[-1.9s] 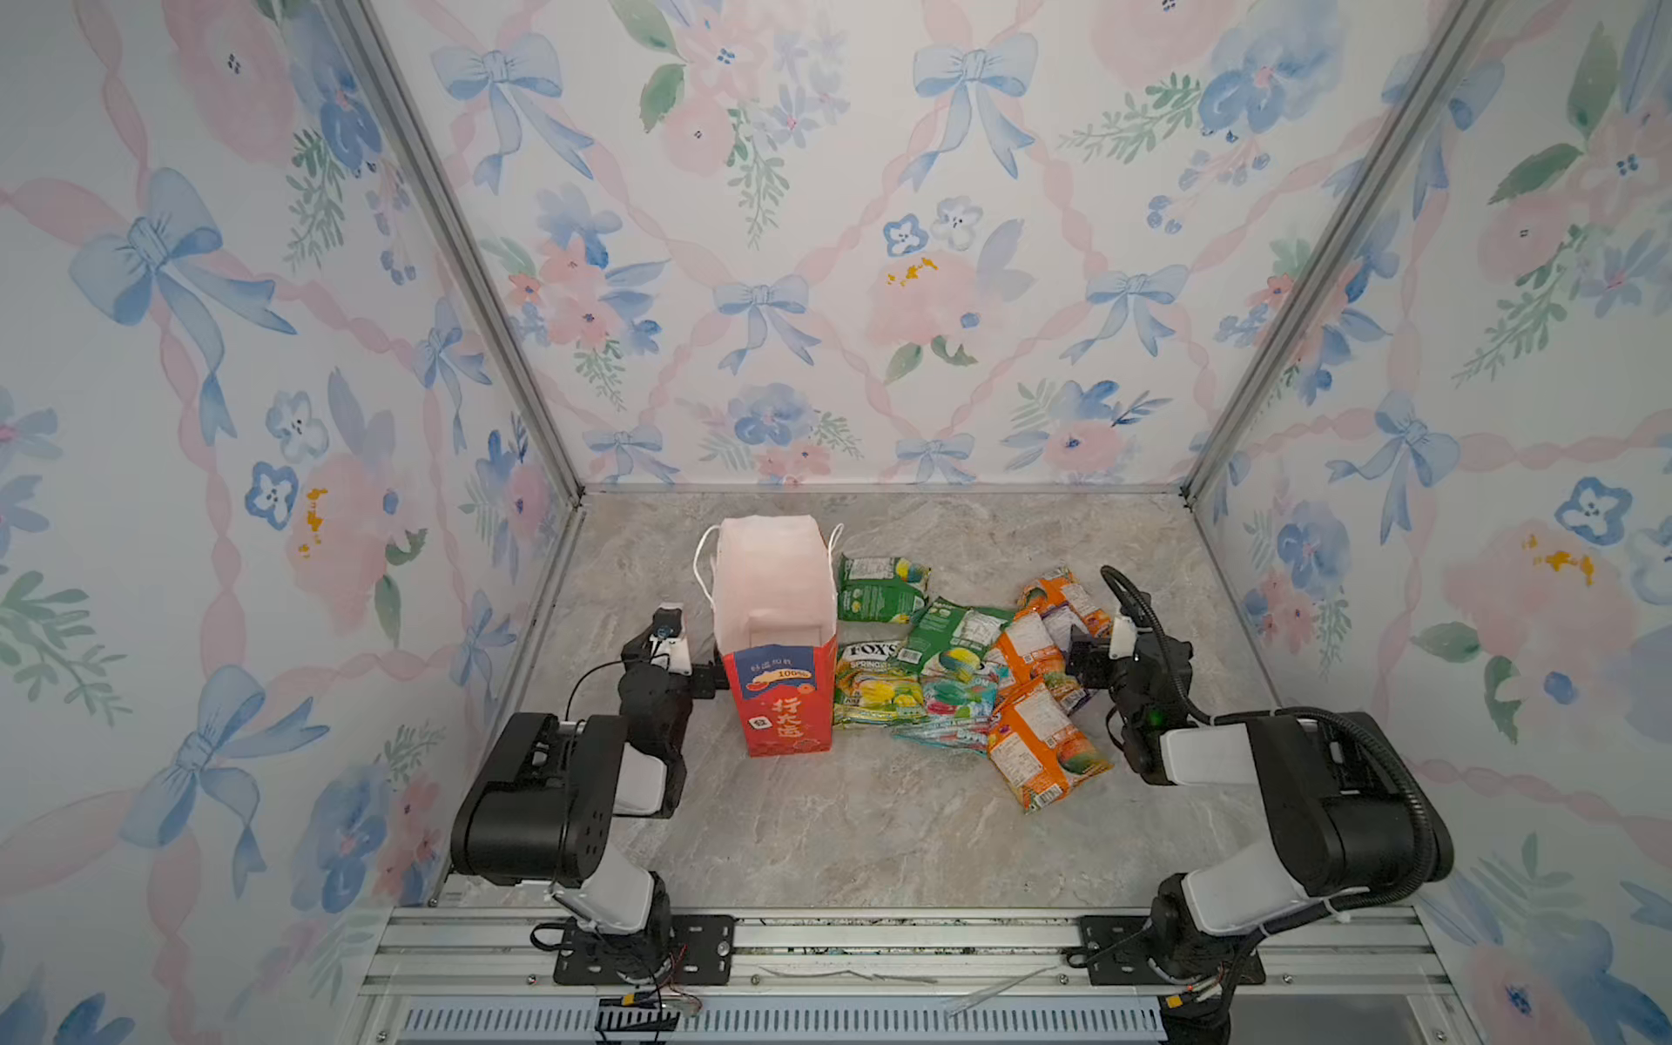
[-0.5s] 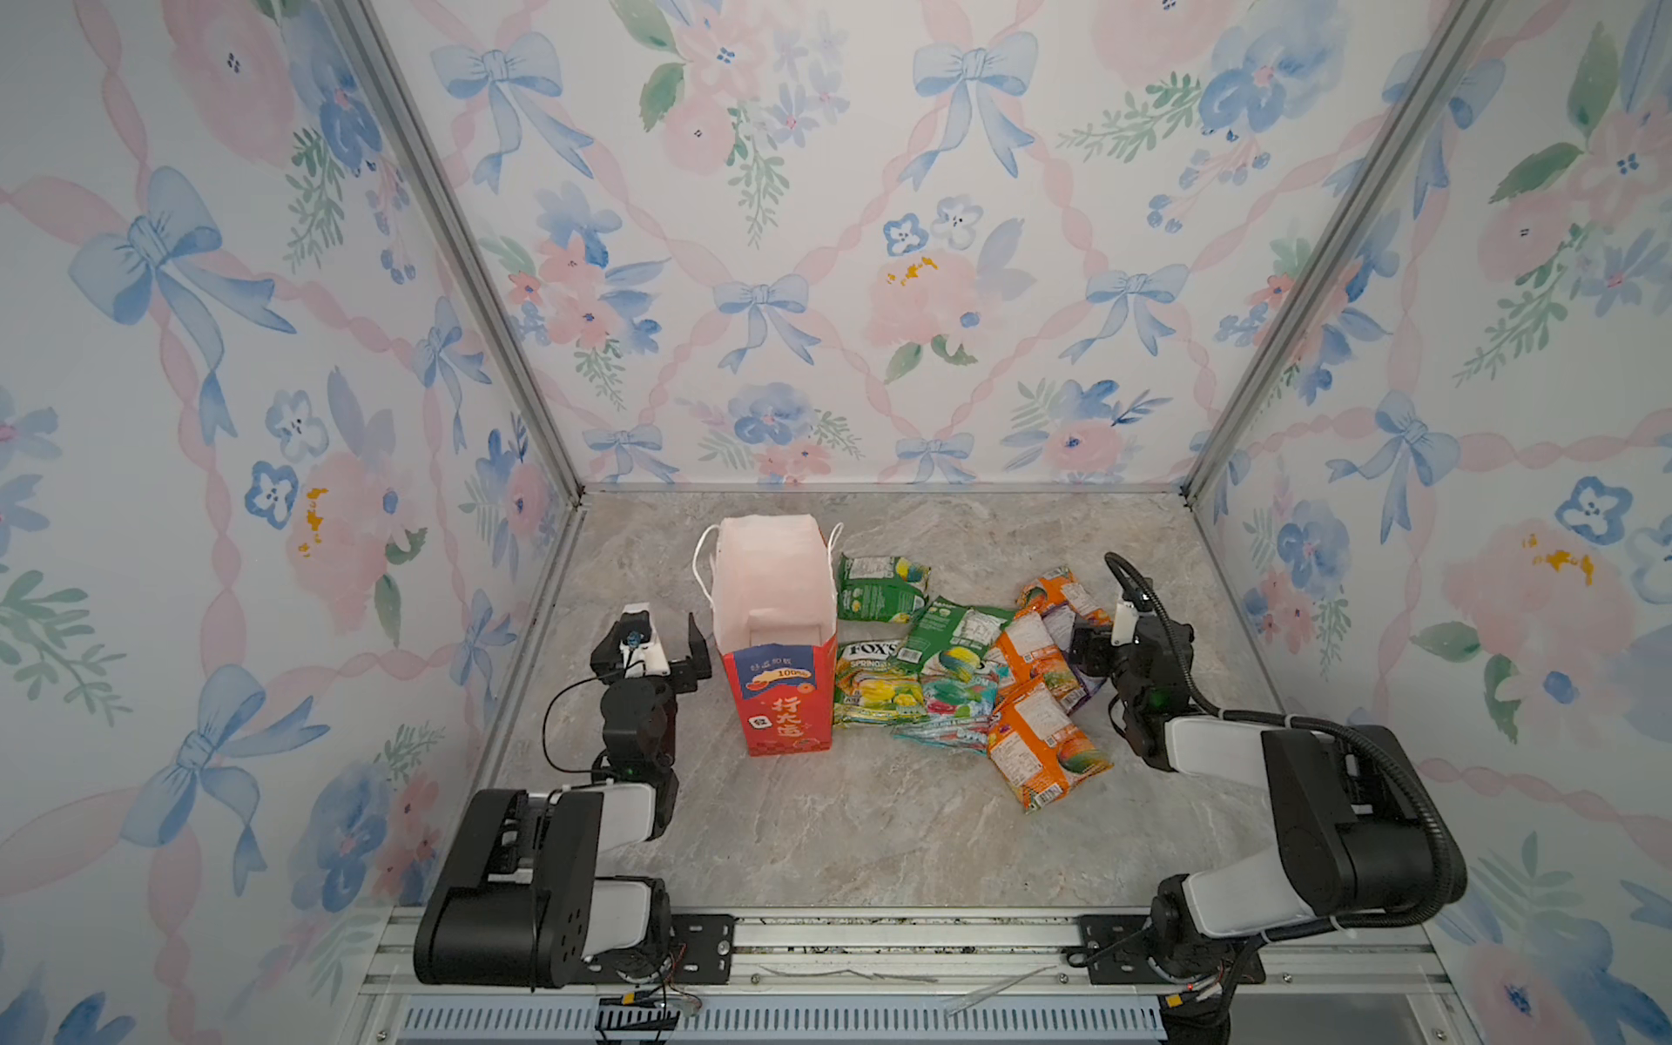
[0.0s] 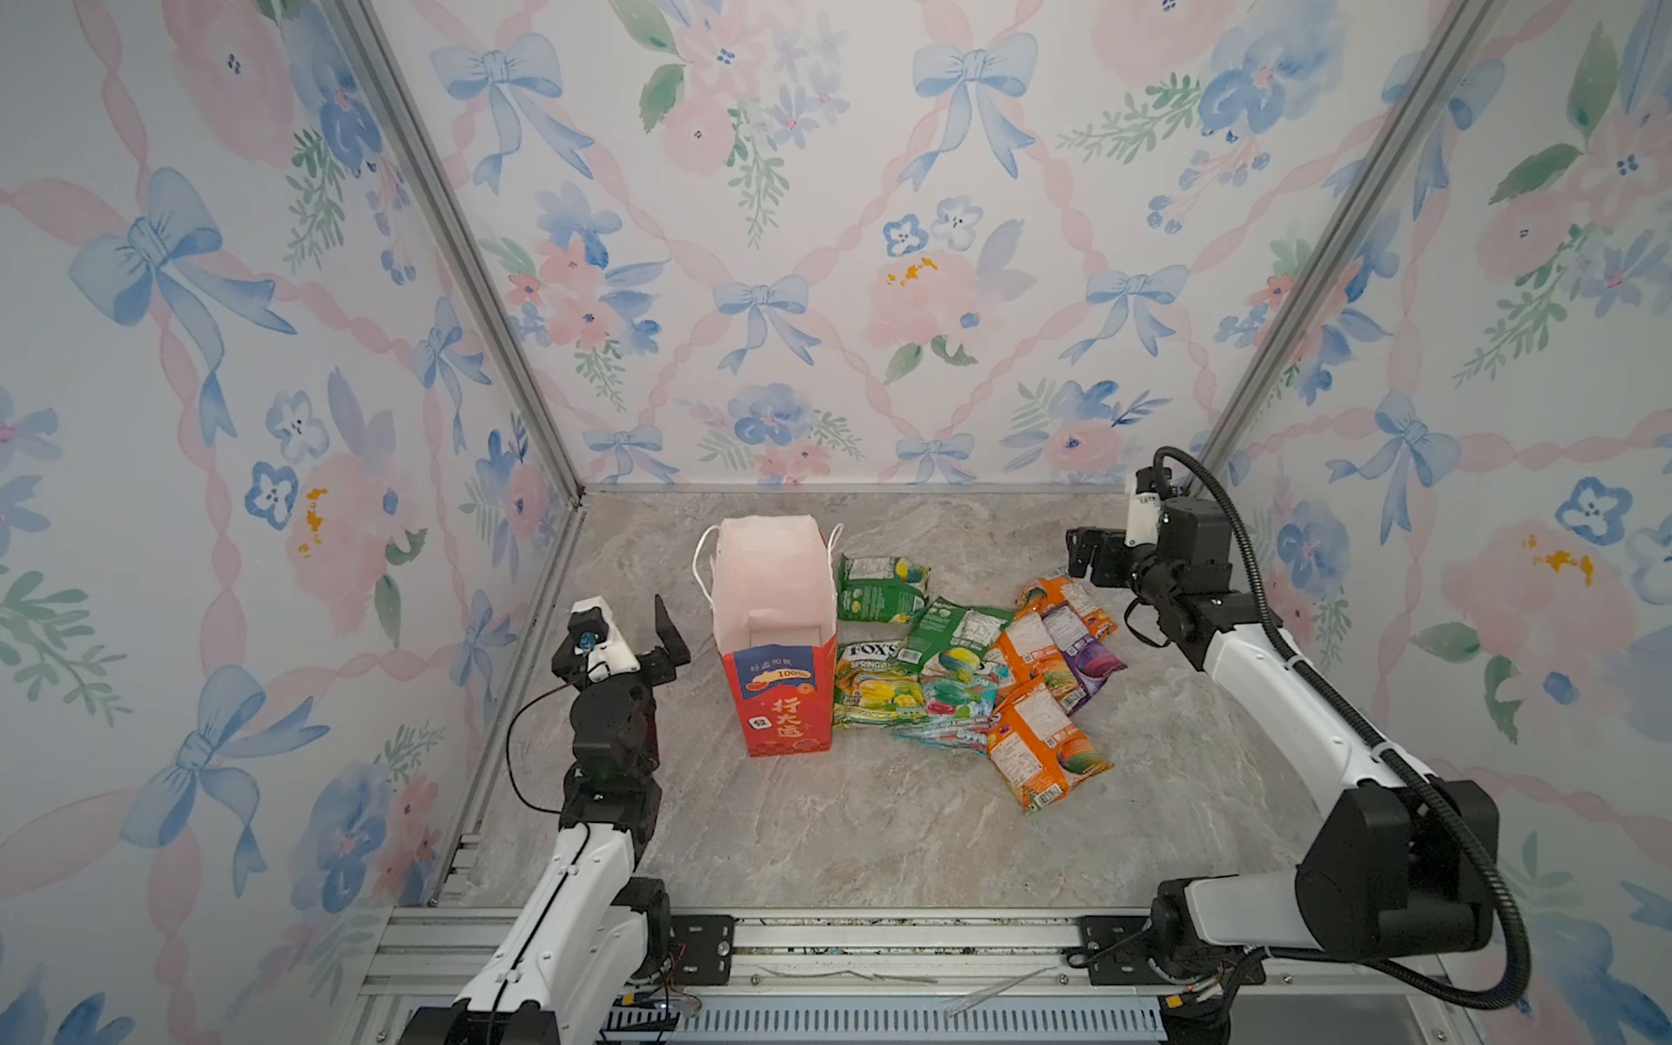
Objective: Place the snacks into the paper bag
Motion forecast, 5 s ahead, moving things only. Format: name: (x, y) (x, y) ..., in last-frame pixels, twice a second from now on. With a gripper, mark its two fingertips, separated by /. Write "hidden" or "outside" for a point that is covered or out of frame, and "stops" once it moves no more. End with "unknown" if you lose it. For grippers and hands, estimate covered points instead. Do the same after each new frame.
robot's left gripper: (584, 615)/(656, 596) (569, 572)/(637, 539) (558, 535)/(624, 497) (630, 522)/(685, 490) (655, 547)/(715, 528) (678, 589)/(740, 571) (679, 598)/(742, 580) (688, 601)/(742, 586) (706, 597)/(735, 589) (706, 593)/(736, 585) (713, 583)/(726, 579)
robot's right gripper: (1068, 536)/(1131, 539) (1050, 571)/(1106, 578) (1050, 560)/(1108, 570) (1043, 561)/(1100, 570) (1033, 566)/(1090, 576) (1028, 560)/(1085, 570) (1022, 564)/(1078, 574) stops

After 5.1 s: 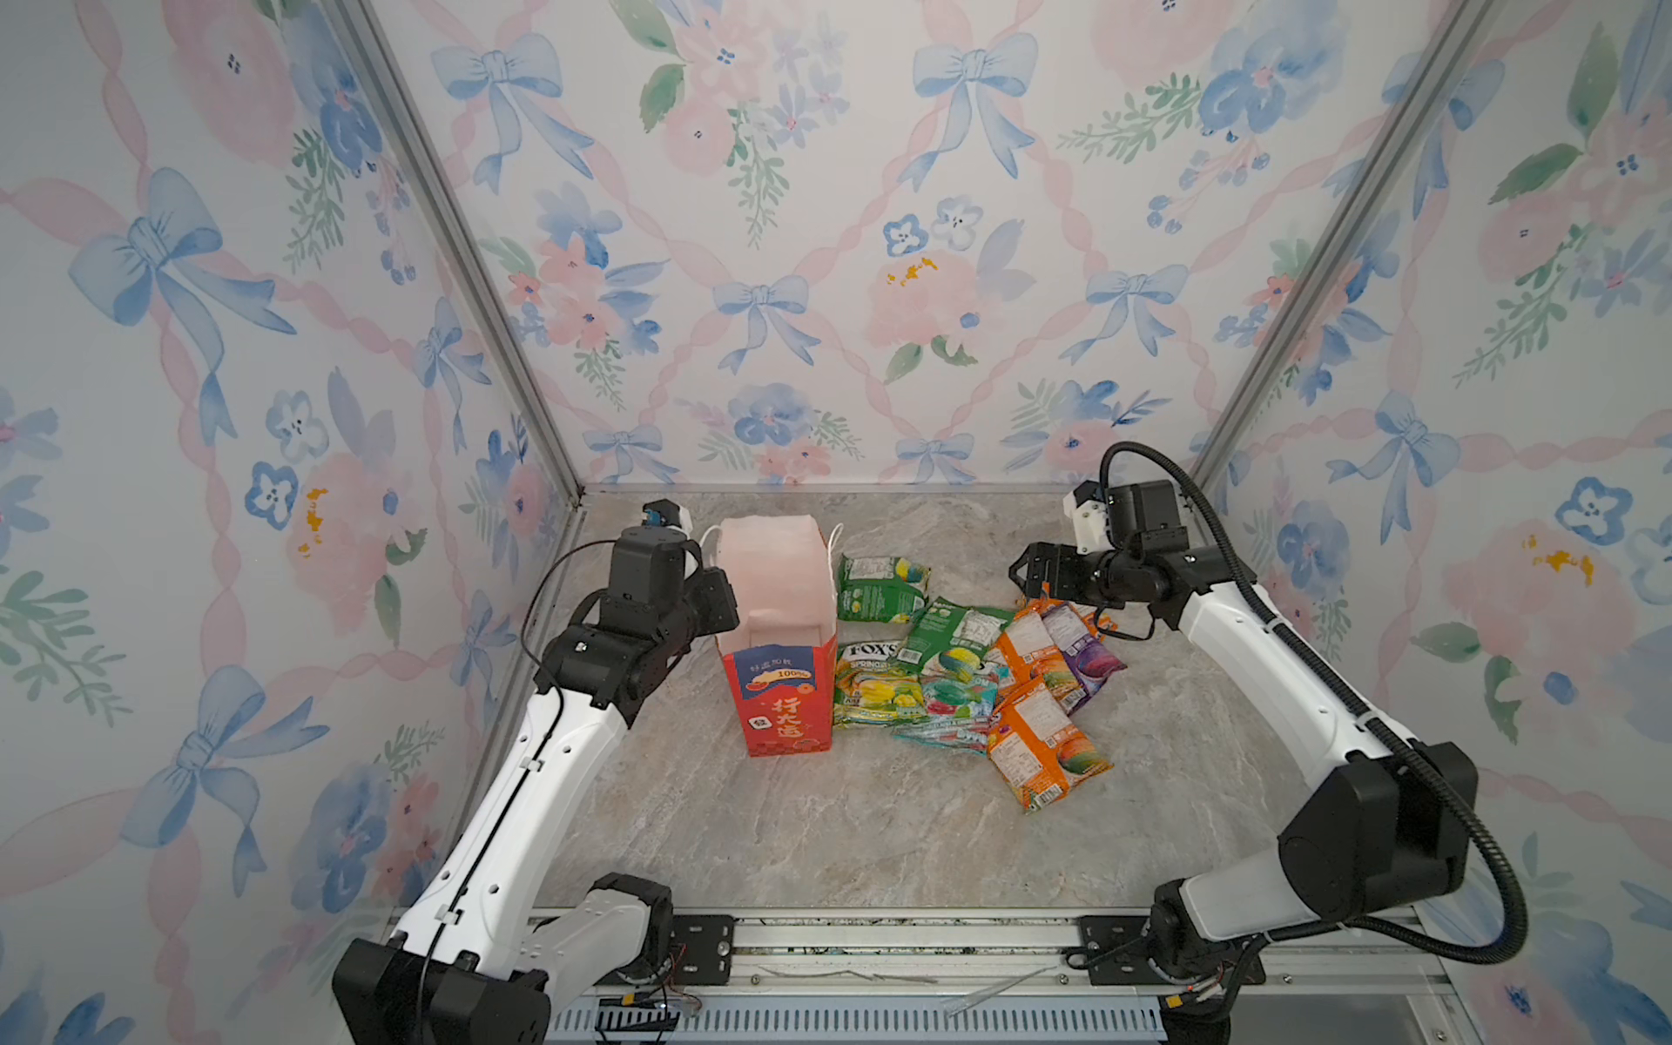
green Fox's candy packet: (954, 640) (954, 640) (954, 640) (954, 640) (954, 640) (951, 636) (948, 627) (946, 611) (940, 504) (921, 472) (869, 457)
robot's right gripper: (1010, 573)/(1066, 581) (1008, 572)/(1064, 580) (979, 580)/(1028, 591) (962, 615)/(1010, 643) (950, 634)/(997, 663) (936, 623)/(973, 648) (947, 613)/(957, 619) (951, 598)/(953, 600) (948, 488)/(951, 489) (918, 460)/(922, 459) (878, 454)/(882, 452)

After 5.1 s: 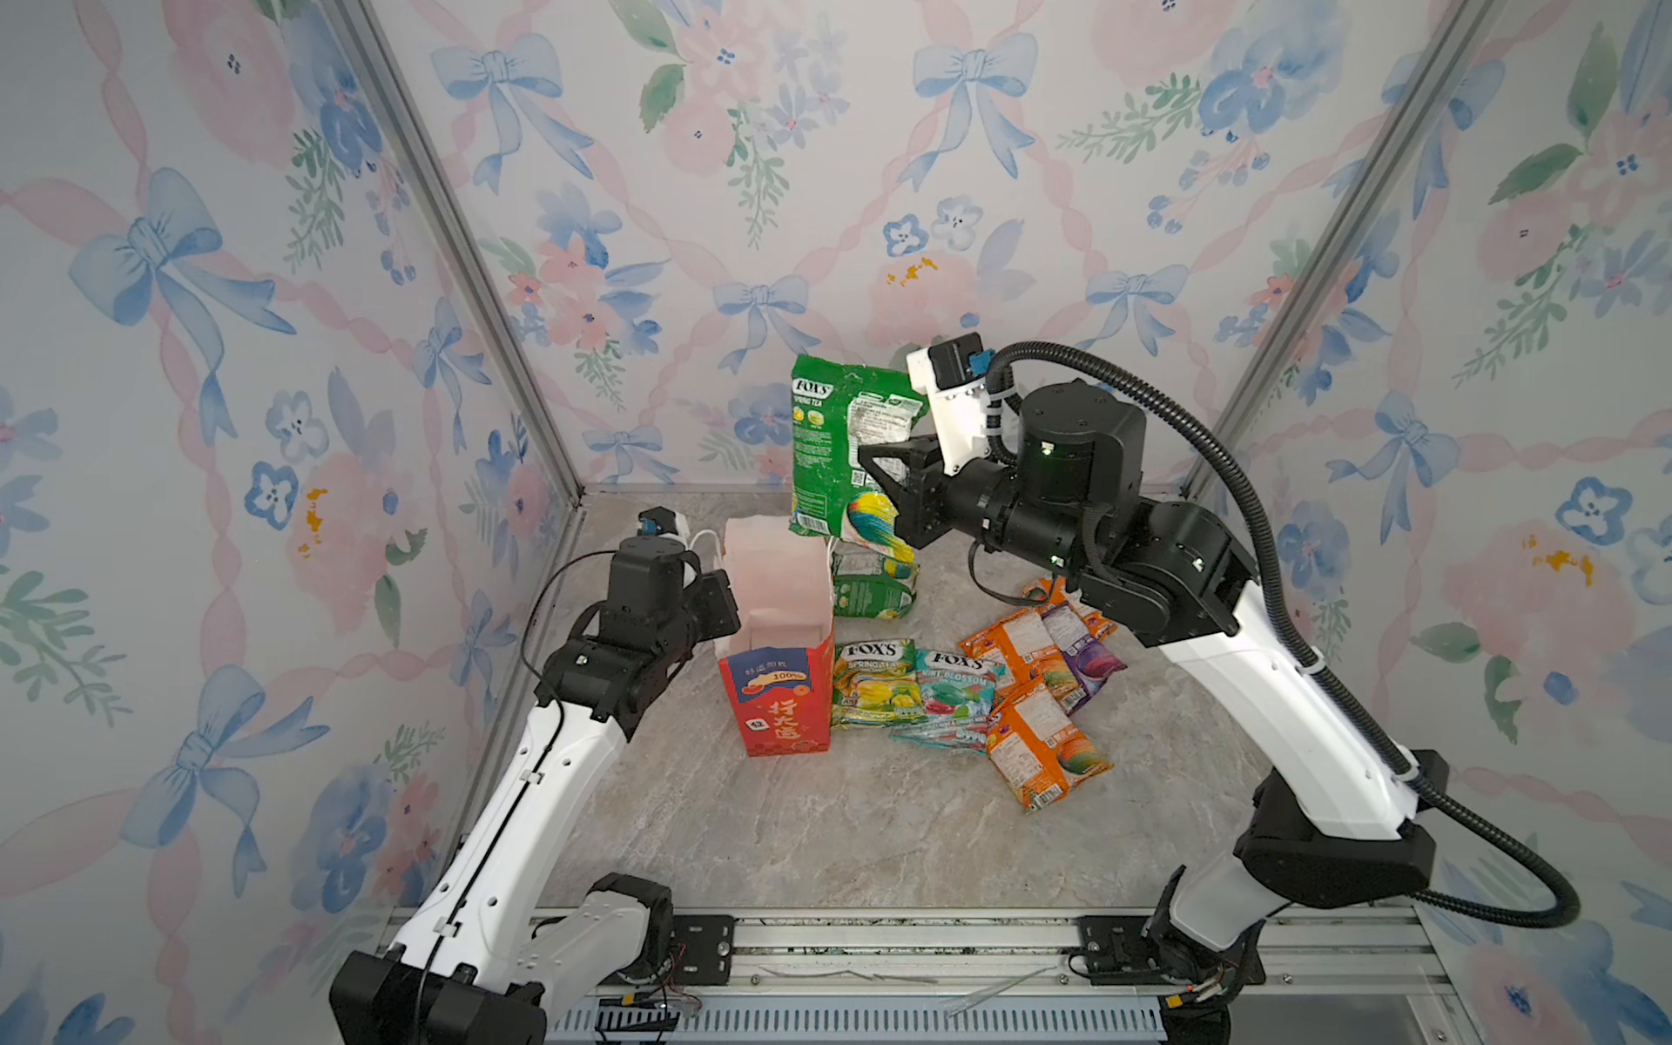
green Fox's candy packet: (857, 455) (789, 489) (818, 522) (815, 542) (812, 556) (810, 561) (805, 570) (799, 583) (792, 623) (786, 669) (786, 669)
robot's right gripper: (862, 452)/(866, 450) (787, 484)/(791, 482) (813, 512)/(818, 510) (812, 533)/(816, 531) (804, 546)/(808, 545) (802, 548)/(806, 547) (794, 557)/(798, 556) (787, 569)/(791, 568) (779, 570)/(800, 563) (770, 577)/(815, 556) (864, 566)/(916, 536)

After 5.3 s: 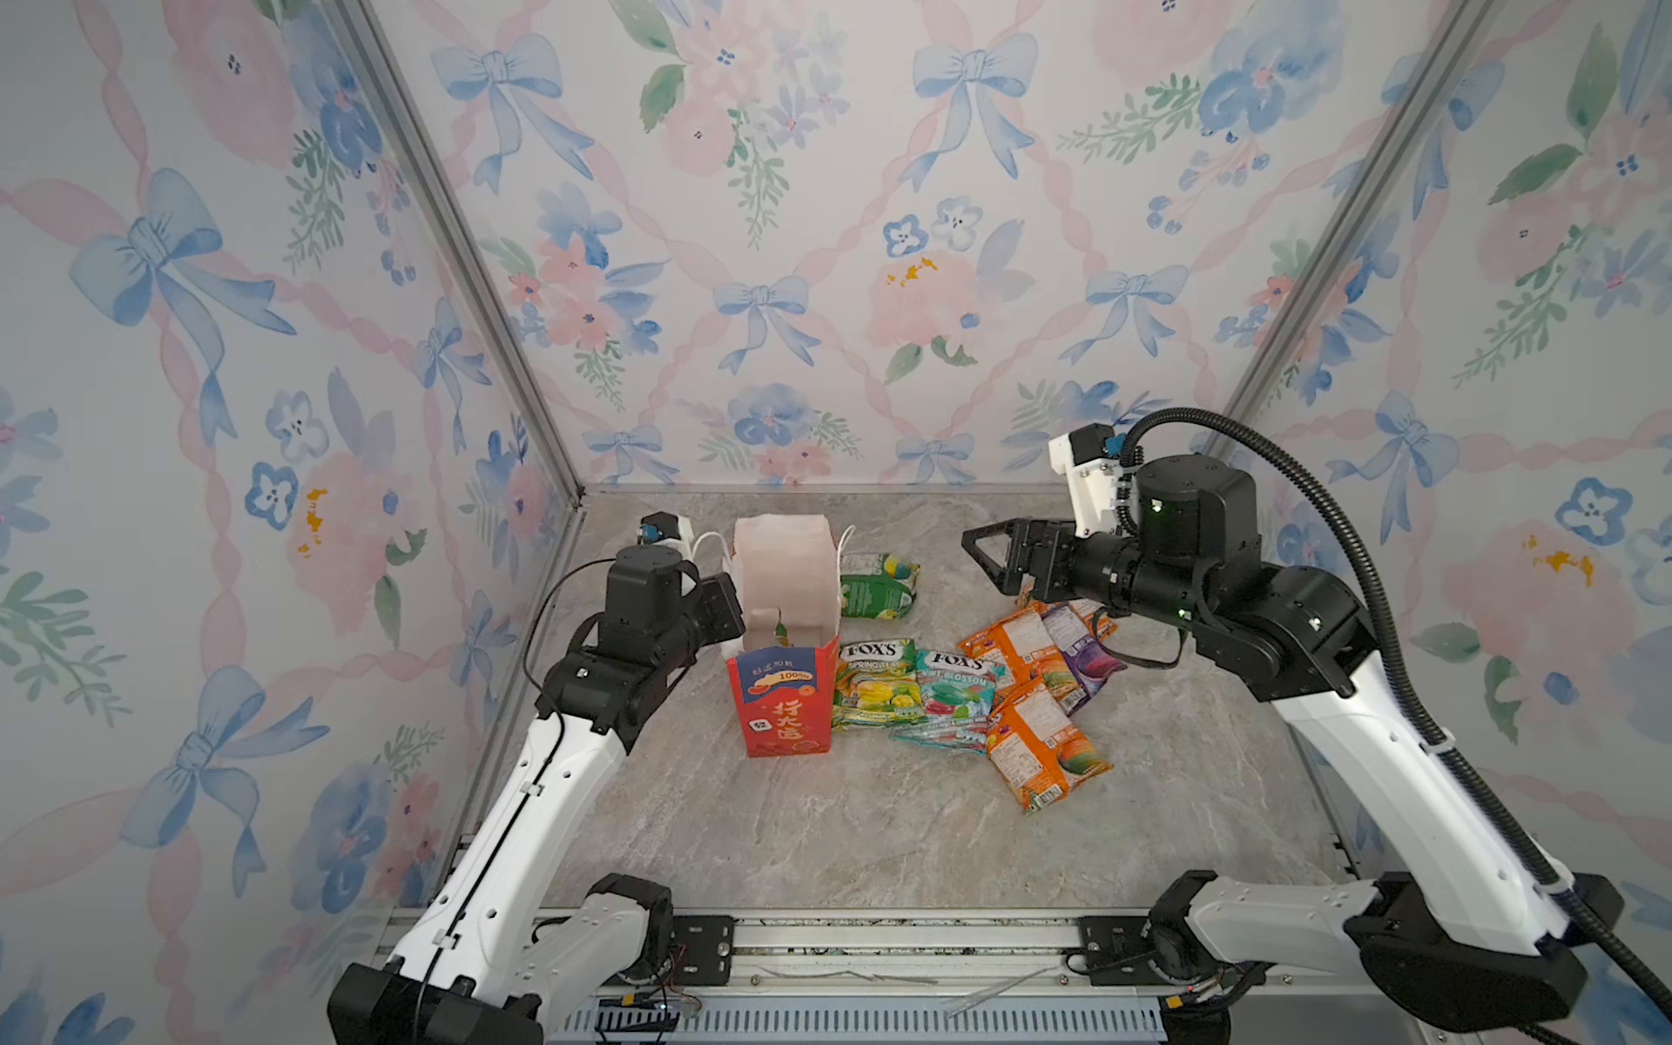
yellow-green Fox's candy packet: (878, 682) (878, 682) (878, 682) (878, 682) (878, 682) (876, 681) (875, 679) (882, 665) (891, 648) (909, 576) (920, 490)
robot's right gripper: (962, 539)/(1016, 537) (904, 626)/(956, 641) (885, 663)/(936, 678) (877, 679)/(926, 694) (872, 684)/(915, 697) (880, 687)/(910, 694) (893, 688)/(900, 689) (894, 662)/(898, 663) (905, 642)/(908, 643) (929, 572)/(933, 572) (974, 487)/(978, 487)

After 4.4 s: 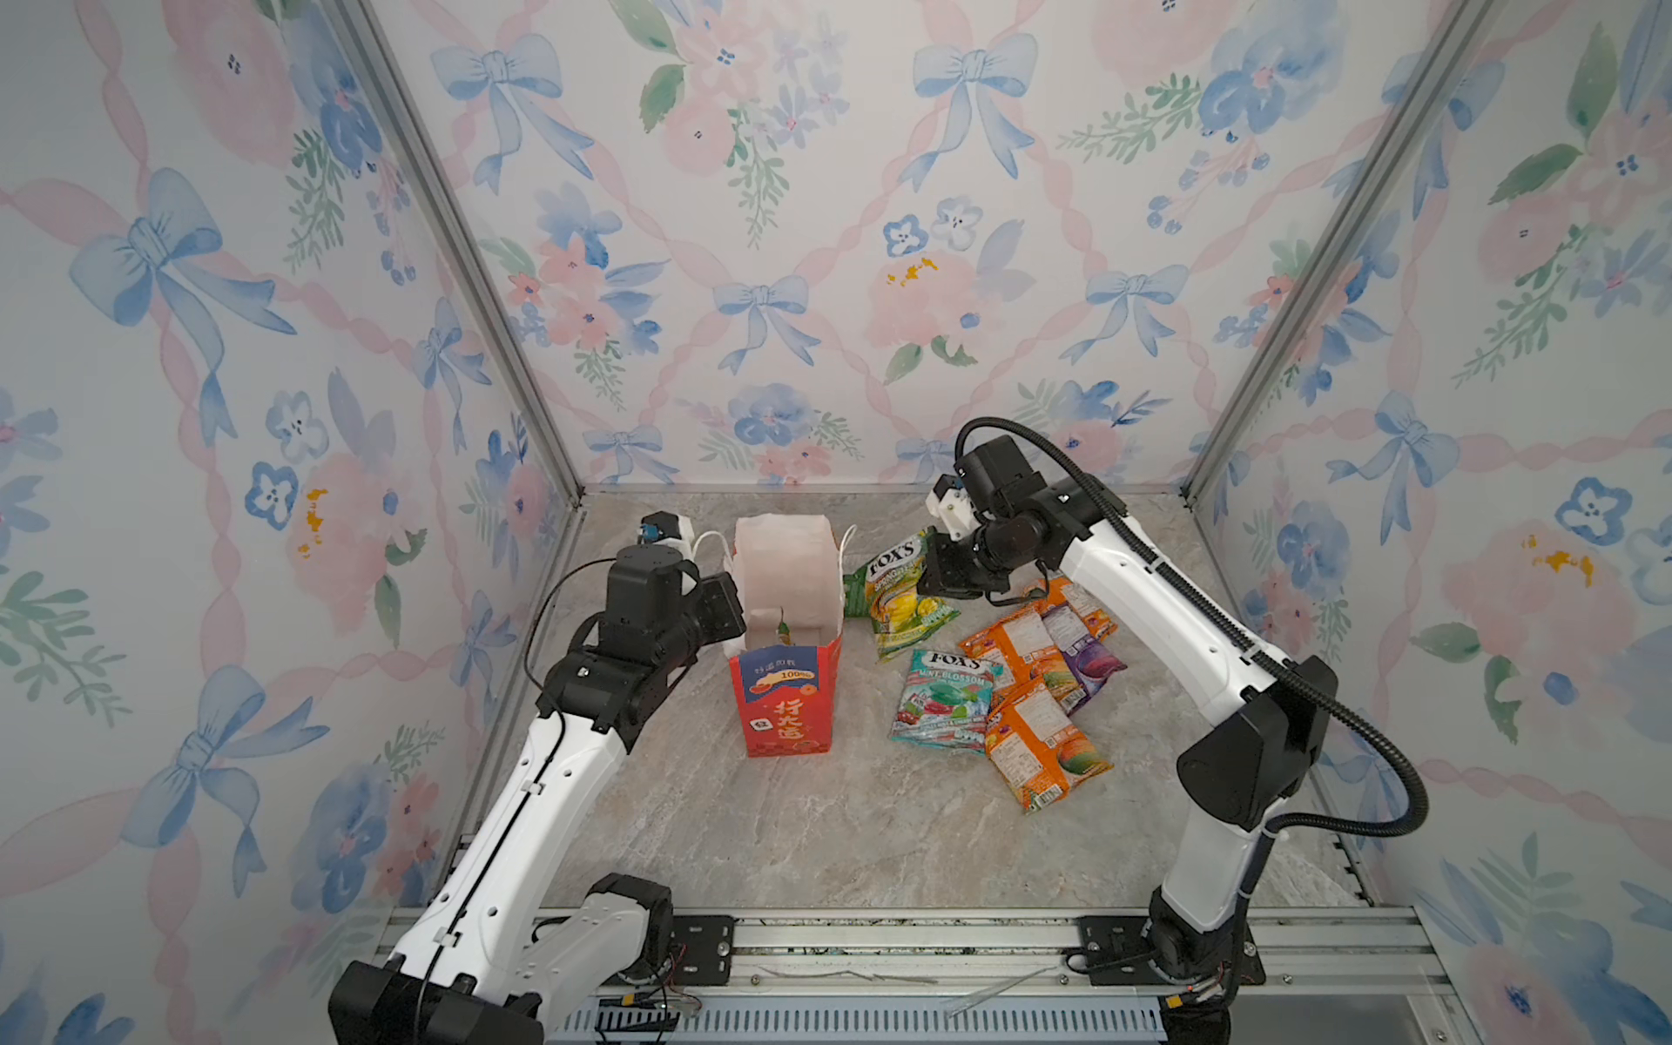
yellow-green Fox's candy packet: (907, 593) (918, 507) (902, 446) (797, 480) (788, 514) (798, 552) (806, 588) (807, 646) (806, 662) stops
robot's right gripper: (922, 588)/(925, 588) (968, 503)/(971, 503) (930, 459)/(933, 458) (821, 488)/(825, 486) (814, 525)/(818, 523) (820, 562)/(824, 560) (814, 572)/(829, 565) (804, 569)/(831, 556) (841, 543)/(878, 525) (919, 533)/(966, 520) (966, 535)/(1017, 542)

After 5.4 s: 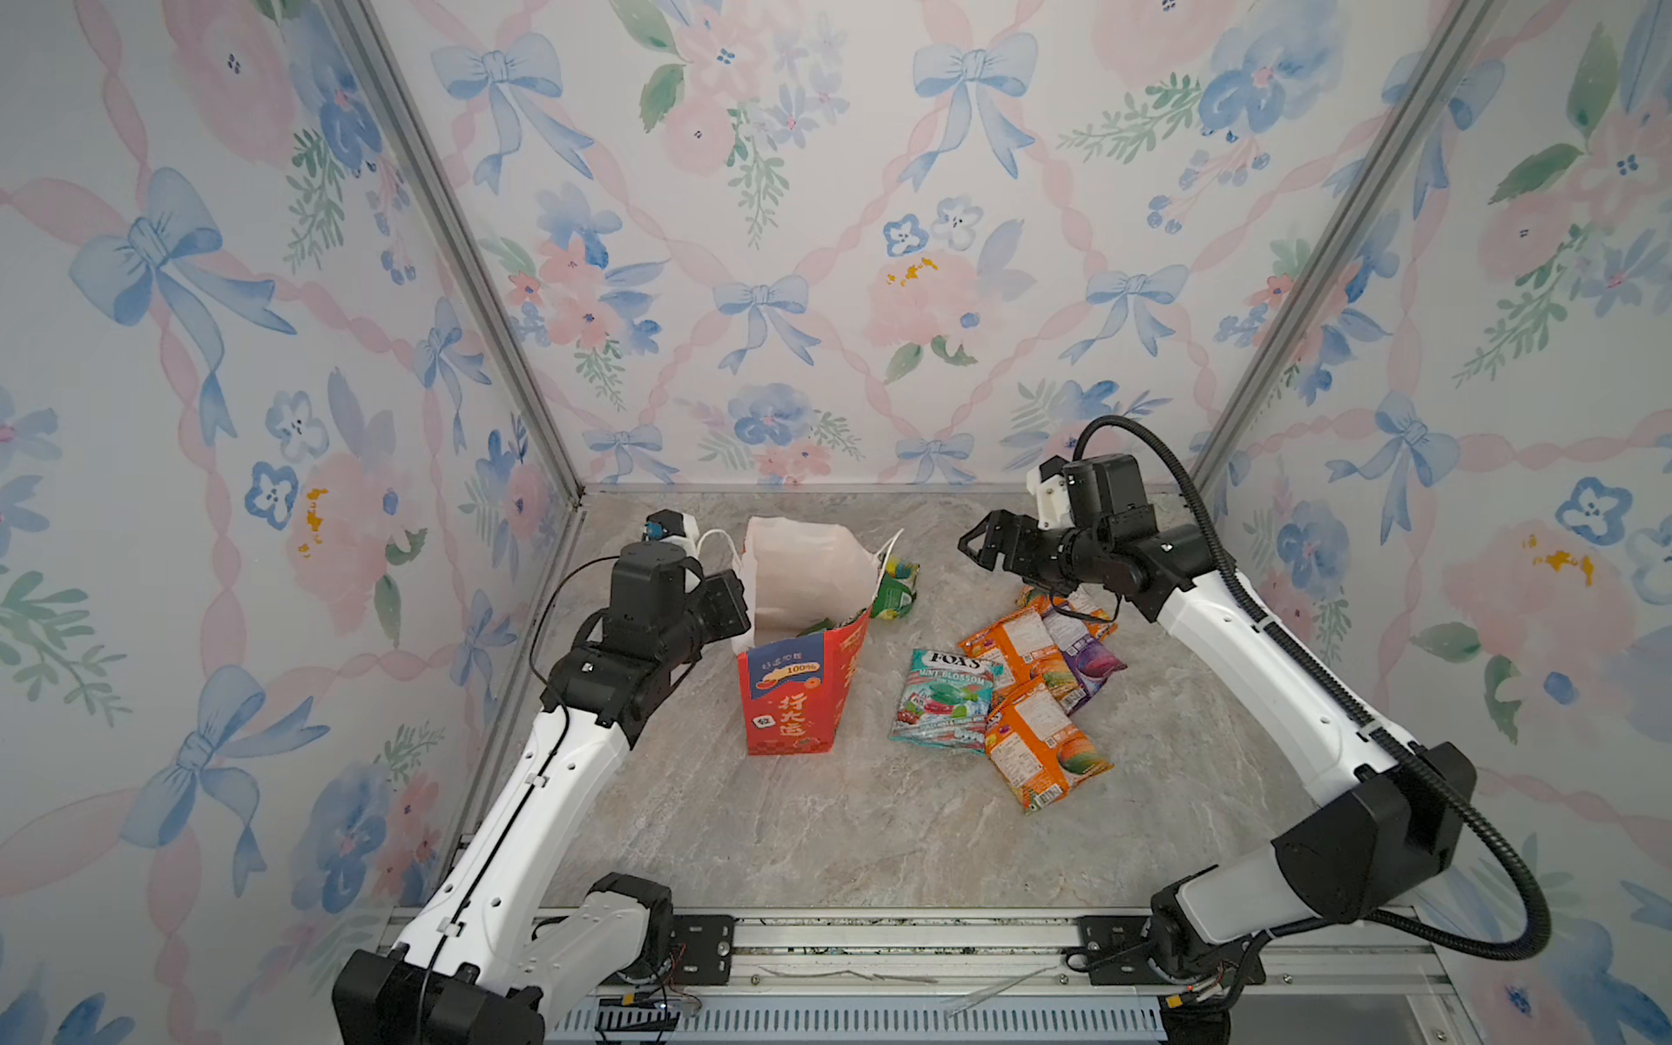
green Fox's candy packet: (873, 585) (873, 585) (873, 585) (873, 585) (871, 585) (868, 585) (865, 583) (872, 572) (881, 561) (900, 544) (914, 530)
robot's right gripper: (963, 543)/(1012, 563) (936, 553)/(979, 579) (910, 573)/(941, 606) (888, 572)/(916, 605) (877, 573)/(900, 602) (881, 580)/(893, 597) (886, 589)/(886, 590) (889, 588)/(889, 588) (902, 550)/(903, 551) (922, 537)/(923, 537) (936, 514)/(937, 514)

